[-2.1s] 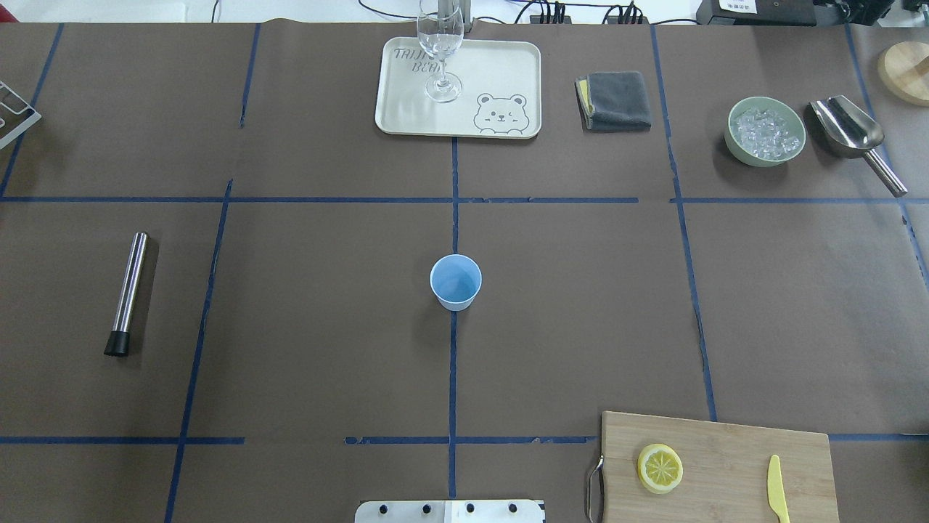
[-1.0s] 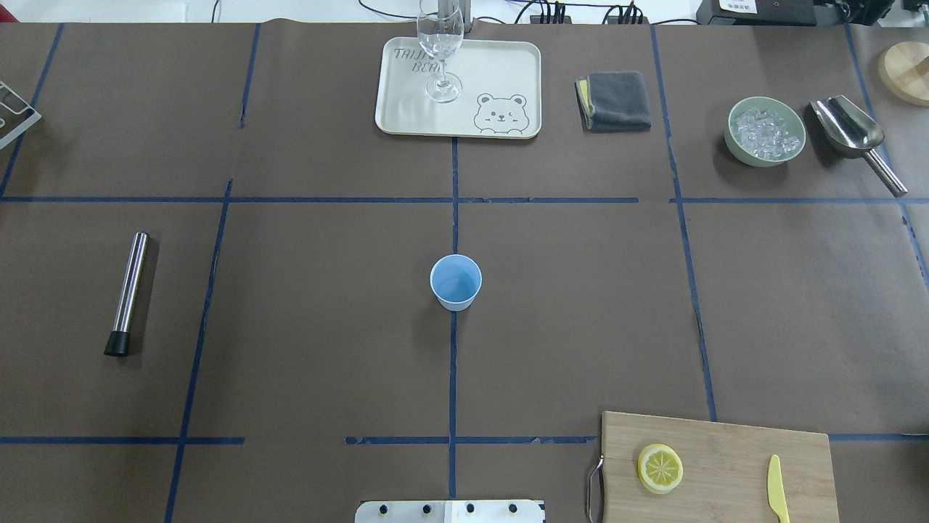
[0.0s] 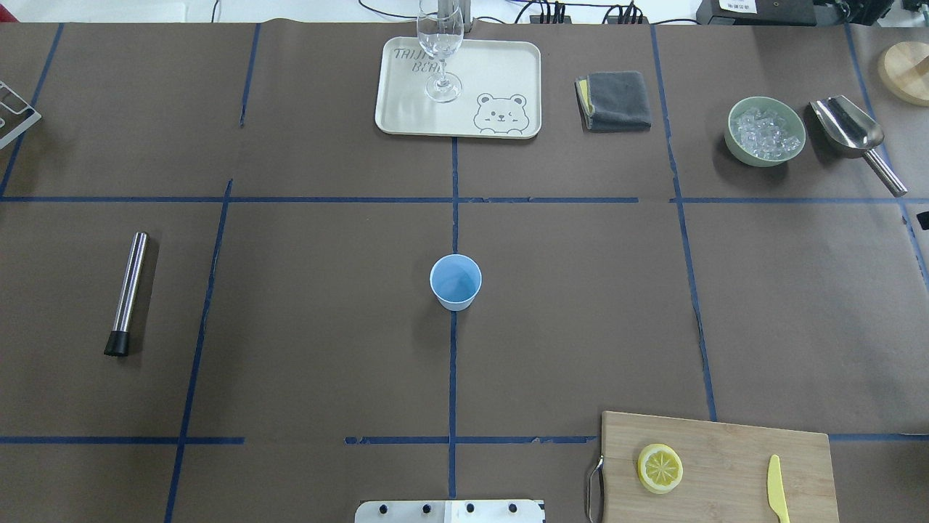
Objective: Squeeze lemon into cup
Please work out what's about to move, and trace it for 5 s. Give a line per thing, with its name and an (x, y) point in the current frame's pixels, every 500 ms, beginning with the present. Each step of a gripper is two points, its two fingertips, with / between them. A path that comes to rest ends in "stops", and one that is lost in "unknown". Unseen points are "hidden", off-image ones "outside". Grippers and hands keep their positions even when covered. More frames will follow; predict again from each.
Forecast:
lemon slice: (660, 466) (660, 466) (660, 466) (660, 466) (660, 466) (660, 466) (660, 466) (659, 463) (658, 459) (655, 451) (646, 430)
robot's right gripper: (913, 223)/outside (784, 289)/(838, 276) (689, 377)/(749, 370) (649, 441)/(708, 433) (626, 451)/(686, 442) (626, 461)/(683, 452) (629, 467)/(683, 458) (633, 466)/(677, 459) (632, 462)/(670, 456) (632, 457)/(671, 451) (631, 434)/(660, 432)

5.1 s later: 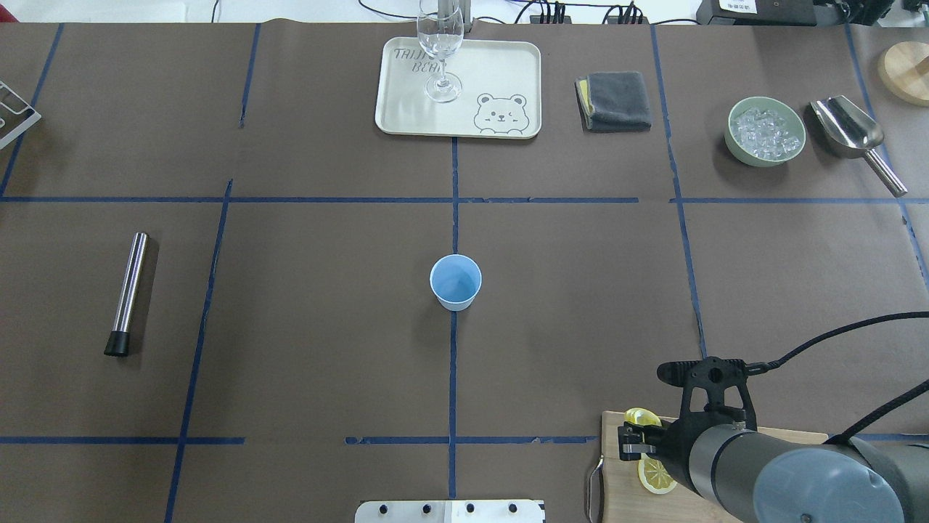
lemon slice: (644, 426) (580, 379) (515, 331) (463, 276) (456, 273) (456, 284) stops
robot's right gripper: (626, 429)/(655, 427) (571, 393)/(601, 394) (495, 312)/(526, 313) (443, 260)/(472, 262) (443, 260)/(468, 261) (428, 261)/(479, 262) (425, 257)/(486, 256) (477, 203)/(537, 195) (637, 133)/(693, 114) (848, 149)/(896, 123) outside

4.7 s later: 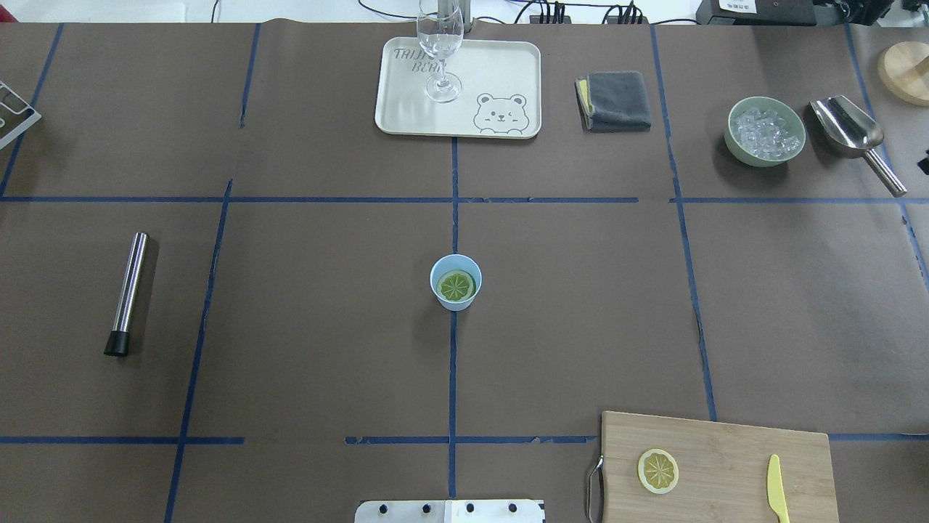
steel muddler with black tip: (128, 295) (128, 295) (128, 295) (128, 295) (128, 295) (128, 293) (141, 250) (154, 206) (186, 148) (266, 93) (347, 107)
robot's left gripper: outside outside/(22, 185) (38, 199)/(84, 206) (94, 228)/(128, 229) (121, 249)/(155, 250) (127, 253)/(153, 254) (135, 250)/(150, 250) (158, 190)/(173, 194) (211, 94)/(223, 104) (273, 18)/(283, 33) (393, 50)/(403, 67)
robot's right gripper: (926, 172)/outside outside outside outside outside outside outside outside outside outside outside

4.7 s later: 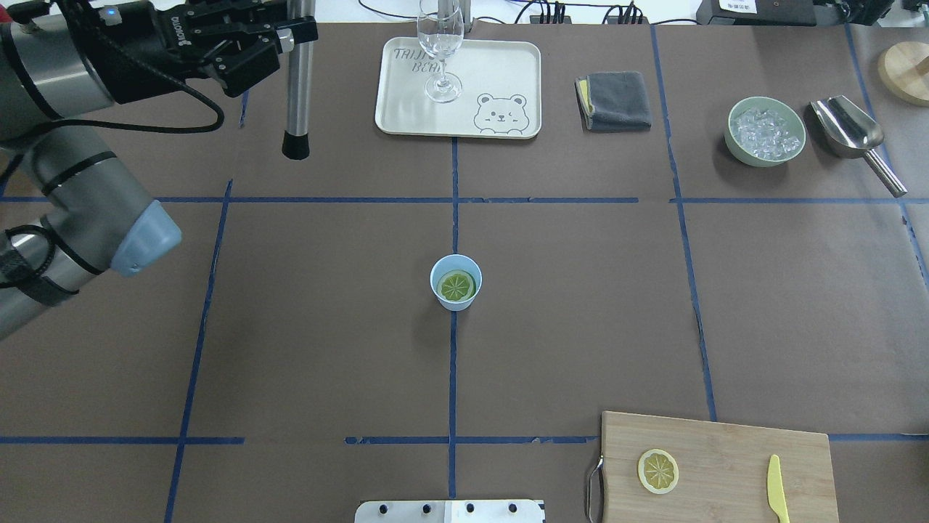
steel muddler with black tip: (299, 74) (375, 127) (446, 178) (451, 202) (455, 226) (455, 245) (454, 254) (461, 236) (466, 183) (436, 153) (327, 153)
robot's left gripper: (317, 15)/(326, 32) (419, 72)/(429, 90) (450, 140)/(462, 157) (458, 176)/(469, 193) (463, 190)/(474, 207) (462, 207)/(473, 223) (462, 223)/(473, 238) (468, 205)/(480, 221) (475, 137)/(488, 154) (455, 105)/(469, 120) (357, 107)/(370, 120)

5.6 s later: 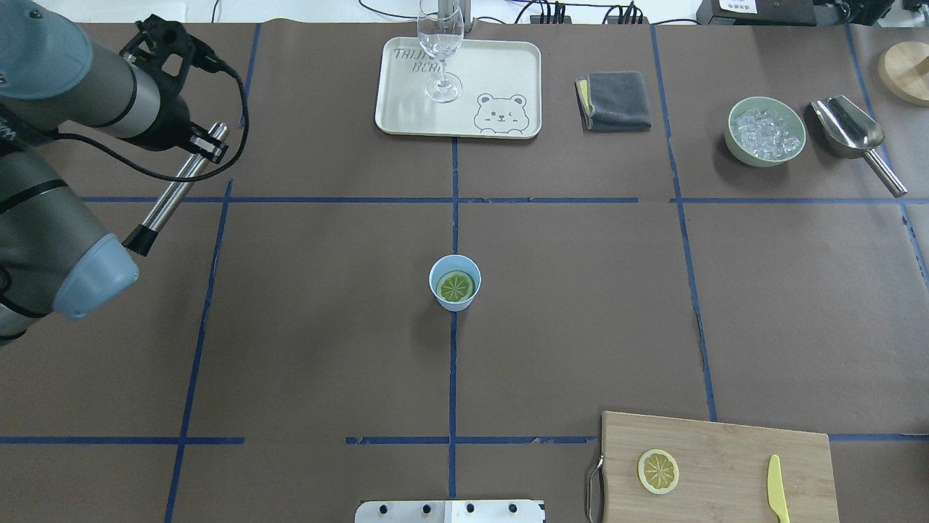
steel muddler with black tip: (177, 189) (103, 236) (115, 257) (136, 275) (147, 291) stops
robot's left gripper: (202, 146)/(218, 155) (116, 189)/(134, 195) (110, 207)/(128, 209) (143, 233)/(160, 235) (158, 250)/(174, 252) (156, 254)/(189, 259) (116, 220)/(170, 235) outside outside outside outside

